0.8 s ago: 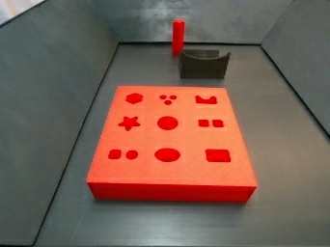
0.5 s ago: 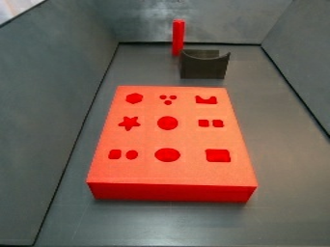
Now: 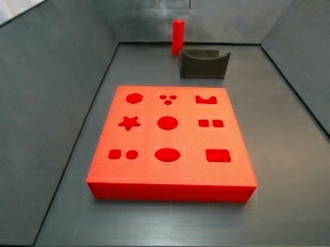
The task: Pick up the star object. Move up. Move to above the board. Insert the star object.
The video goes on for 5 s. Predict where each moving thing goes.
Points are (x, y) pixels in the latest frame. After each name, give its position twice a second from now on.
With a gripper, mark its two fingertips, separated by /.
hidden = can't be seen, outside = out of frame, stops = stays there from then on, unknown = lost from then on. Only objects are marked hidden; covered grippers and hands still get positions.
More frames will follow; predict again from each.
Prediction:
red star peg: (178, 38) (178, 38) (178, 37) (179, 35) (179, 30) (183, 14) hidden hidden hidden hidden hidden
gripper: (189, 9)/(160, 9) (196, 26)/(169, 27) (186, 29)/(174, 29) (187, 27)/(175, 28) (187, 22)/(175, 22) (190, 4)/(177, 5) outside outside outside outside outside

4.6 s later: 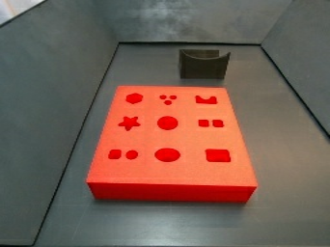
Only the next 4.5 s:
red star peg: hidden hidden (160, 1) (154, 11) (143, 28) (136, 53) (132, 76) (128, 91) (124, 97) (123, 100)
gripper: outside outside outside outside outside (154, 36)/(125, 35) (145, 64)/(119, 64) (141, 80)/(117, 79) (138, 87)/(113, 86) (134, 92)/(110, 91)

